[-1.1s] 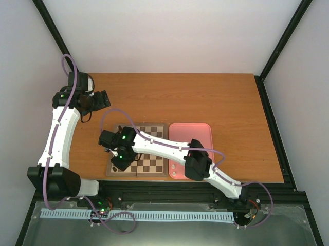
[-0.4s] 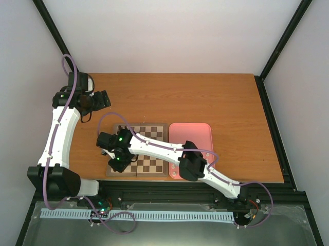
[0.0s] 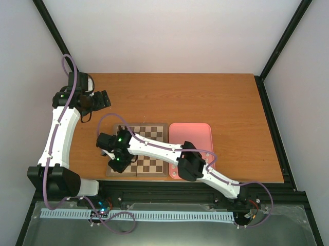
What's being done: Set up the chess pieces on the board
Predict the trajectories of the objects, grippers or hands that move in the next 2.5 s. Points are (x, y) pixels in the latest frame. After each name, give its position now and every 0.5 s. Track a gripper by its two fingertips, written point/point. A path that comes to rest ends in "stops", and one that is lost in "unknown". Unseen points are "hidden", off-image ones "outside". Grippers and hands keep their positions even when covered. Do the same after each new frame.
robot's right gripper: (120, 170)/(121, 169) (121, 170)/(122, 169) (121, 171)/(122, 169) (120, 170)/(123, 167) (120, 166)/(125, 160) (128, 153)/(144, 138)

